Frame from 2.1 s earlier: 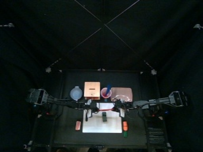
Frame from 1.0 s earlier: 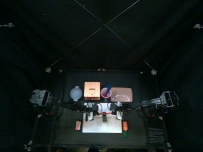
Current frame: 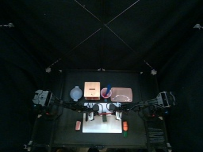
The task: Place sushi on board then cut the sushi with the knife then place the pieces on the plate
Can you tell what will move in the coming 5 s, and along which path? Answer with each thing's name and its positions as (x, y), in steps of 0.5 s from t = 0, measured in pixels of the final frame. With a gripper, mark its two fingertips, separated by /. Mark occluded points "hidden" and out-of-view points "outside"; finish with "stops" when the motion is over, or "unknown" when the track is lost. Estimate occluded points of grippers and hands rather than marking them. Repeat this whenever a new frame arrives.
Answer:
dark green sushi piece: (104, 113) (104, 112) (105, 109) stops
robot's left gripper: (98, 112)/(98, 115) (99, 112)/(99, 114) (100, 108)/(100, 111) (100, 110)/(100, 112) (100, 114)/(99, 117) (100, 114)/(99, 117) (100, 114)/(99, 117) (100, 114)/(99, 117) (99, 114)/(99, 117) (100, 113)/(100, 116) (100, 113)/(100, 116)

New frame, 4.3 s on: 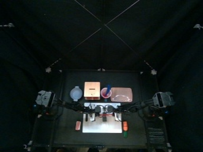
robot's left gripper: (100, 113)/(100, 116) (100, 113)/(100, 115) (100, 114)/(100, 117) (100, 117)/(100, 120) stops

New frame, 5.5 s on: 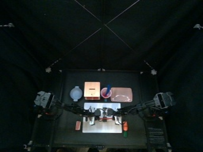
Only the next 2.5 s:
red knife: (108, 119) (108, 120) (109, 121) (110, 121) (114, 121) (121, 118)
dark green sushi piece: (105, 121) (105, 122) (105, 123) (104, 124) stops
robot's left gripper: (100, 117)/(99, 120) (99, 118)/(99, 121) (99, 119)/(99, 122) (100, 120)/(99, 123) (100, 115)/(99, 122) (100, 111)/(99, 118)
robot's right gripper: (115, 119)/(115, 118) (116, 121)/(116, 120) (116, 123)/(116, 122) (116, 124)/(116, 123) (120, 121)/(120, 120) (131, 121)/(131, 120)

